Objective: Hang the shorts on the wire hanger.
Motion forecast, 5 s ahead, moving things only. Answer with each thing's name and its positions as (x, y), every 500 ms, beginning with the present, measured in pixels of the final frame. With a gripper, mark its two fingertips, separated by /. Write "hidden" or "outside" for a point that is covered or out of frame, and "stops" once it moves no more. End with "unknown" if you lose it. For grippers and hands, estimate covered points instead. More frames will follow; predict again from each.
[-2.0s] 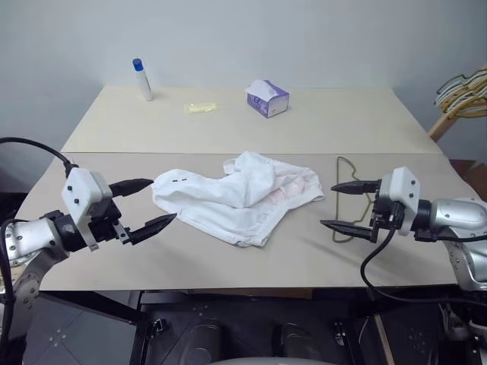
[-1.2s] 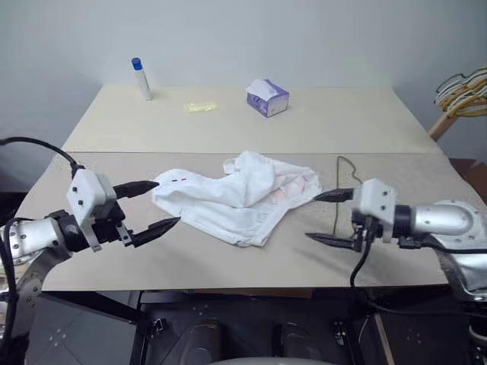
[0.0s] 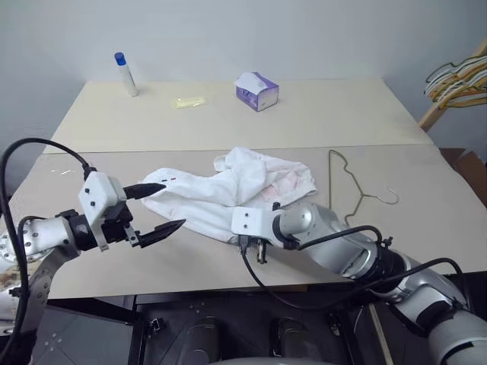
white shorts: (231, 195) (240, 198) (251, 202) (255, 211) (258, 220) (259, 194) (240, 61) (237, 114) (236, 176) (240, 189) (244, 202)
olive green wire hanger: (348, 194) (347, 194) (346, 194) (344, 196) (343, 198) (342, 199) (346, 197) (333, 195) (330, 200) (332, 201) (335, 201)
left gripper: (167, 186)/(186, 220) (169, 203)/(179, 237) (172, 222)/(168, 258) (169, 233)/(166, 257) (166, 244)/(164, 255) (174, 232)/(173, 236) outside (163, 73)/(164, 78) (172, 228)/(171, 233) (191, 239)/(190, 252) (211, 250)/(209, 272)
right gripper: (240, 221)/(233, 240) (266, 222)/(263, 232) (297, 216)/(295, 221) (307, 230)/(306, 236) (317, 245)/(317, 251) (323, 232)/(323, 237) outside (320, 113)/(318, 118) (304, 193)/(304, 199) (320, 201)/(319, 217) (337, 209)/(334, 234)

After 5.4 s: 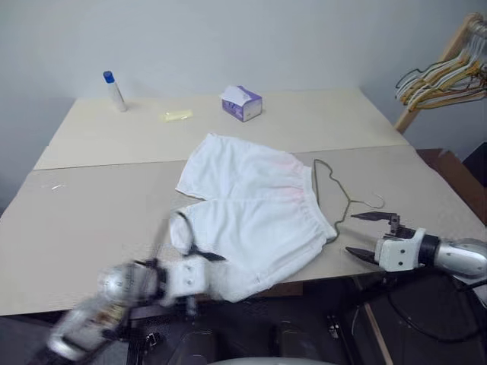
white shorts: (247, 213) (245, 214) (243, 222) (240, 223) (237, 223) (231, 224) (229, 225) (228, 225) (227, 226) (233, 225) (239, 224)
olive green wire hanger: (336, 202) (339, 200) (342, 198) (349, 175) (357, 146) (350, 120) (327, 133) (304, 147) (286, 158) (283, 166) (280, 174)
left gripper: (226, 259)/(224, 287) (172, 209)/(176, 250) (163, 193)/(170, 233) (182, 175)/(194, 212) (204, 160)/(220, 194) (224, 141)/(240, 170) (232, 157)/(243, 177) (239, 173)/(245, 184) (246, 186)/(247, 189) (243, 187)/(243, 190) (240, 188)/(240, 191)
right gripper: (351, 216)/(345, 248) (351, 223)/(344, 245) (342, 233)/(334, 242) (357, 212)/(353, 216) (377, 184)/(375, 188) (388, 150)/(386, 154) (368, 151)/(366, 155) (348, 152)/(346, 157) (333, 151)/(330, 160) (323, 164)/(321, 176) (314, 178)/(312, 193)

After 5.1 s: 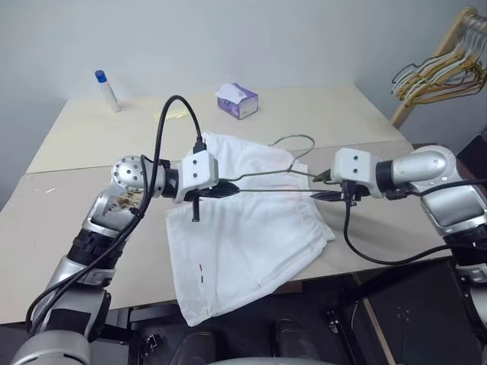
white shorts: (240, 224) (240, 224) (240, 224) (242, 224) (243, 224) (245, 224) (247, 223) (247, 224) (256, 215) (245, 214) (237, 225)
olive green wire hanger: (279, 176) (312, 180) (352, 182) (355, 189) (356, 195) (347, 191) (337, 186) (327, 182) (337, 163) (298, 128) (268, 158)
left gripper: (240, 189)/(240, 191) (226, 175)/(231, 192) (208, 158)/(220, 192) (210, 169)/(220, 204) (212, 177)/(221, 214) (209, 179)/(219, 216) (209, 177)/(220, 215) (209, 175)/(221, 212) (208, 172)/(220, 209) (201, 120)/(215, 161) (216, 138)/(215, 180)
right gripper: (312, 181)/(310, 196) (335, 204)/(333, 211) (364, 227)/(363, 230) (359, 235)/(357, 237) (355, 240)/(353, 243) (352, 235)/(352, 237) (342, 227)/(342, 229) (333, 223)/(332, 226) (346, 204)/(345, 207) (328, 162)/(326, 166) (305, 186)/(304, 190)

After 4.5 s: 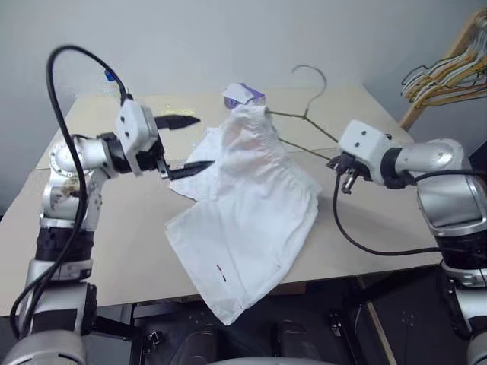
white shorts: (245, 214) (237, 225) (234, 231) (234, 231) (234, 231) (231, 230) (231, 230) (233, 230) (239, 230) stops
olive green wire hanger: (298, 128) (268, 158) (264, 163) (265, 164) (261, 160) (257, 148) (257, 148) (251, 150) (237, 173) (242, 168) (243, 178)
left gripper: (201, 120)/(215, 161) (216, 138)/(215, 180) (205, 167)/(212, 192) (212, 183)/(213, 188) (208, 182)/(208, 186) (207, 178)/(207, 181) (206, 178)/(206, 181) (203, 181)/(203, 184) (191, 192)/(192, 195) (196, 187)/(196, 190) (196, 193)/(196, 196)
right gripper: (328, 162)/(326, 166) (305, 186)/(304, 190) (303, 195)/(301, 198) (304, 194)/(302, 200) (344, 170)/(330, 203) (328, 196)/(313, 215) (293, 199)/(285, 205) (295, 201)/(294, 203) (314, 195)/(313, 198) stops

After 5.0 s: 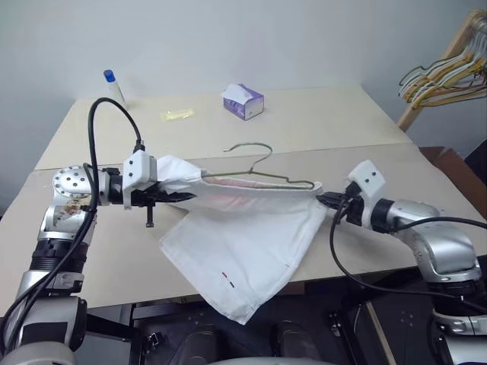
white shorts: (240, 230) (246, 227) (251, 223) (256, 221) (259, 222) (259, 223) (257, 223) (263, 225) (285, 219) (335, 210) (414, 201)
olive green wire hanger: (243, 178) (248, 173) (252, 169) (255, 166) (258, 166) (259, 167) (265, 163) (273, 165) (333, 160) (380, 169) hidden
left gripper: (196, 193)/(196, 196) (200, 190)/(201, 193) (204, 187)/(205, 190) (208, 185)/(209, 188) (208, 184)/(209, 187) (209, 185)/(210, 188) (213, 187)/(214, 190) (219, 187)/(220, 190) (198, 128)/(213, 159) (226, 87)/(247, 114) (234, 73)/(256, 98)
right gripper: (317, 195)/(316, 198) (316, 191)/(310, 199) (314, 187)/(303, 199) (314, 182)/(299, 205) (318, 162)/(308, 189) (309, 160)/(301, 195) (301, 181)/(298, 188) (310, 198)/(306, 205) (342, 215)/(338, 219) (362, 213)/(359, 215) outside

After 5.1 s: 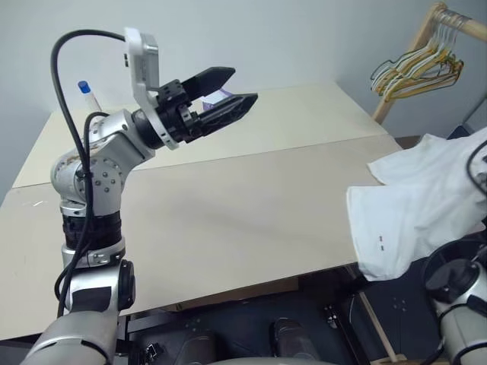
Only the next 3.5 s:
white shorts: (430, 199) (463, 221) (470, 228) (469, 229) (469, 230) (468, 232) (467, 242) (466, 251)
left gripper: (235, 70)/(258, 95) (237, 67)/(259, 94) (237, 68)/(258, 97) (237, 69)/(258, 100) (237, 71)/(258, 103) (233, 79)/(254, 113) (214, 118)/(235, 151) (194, 157)/(215, 189)

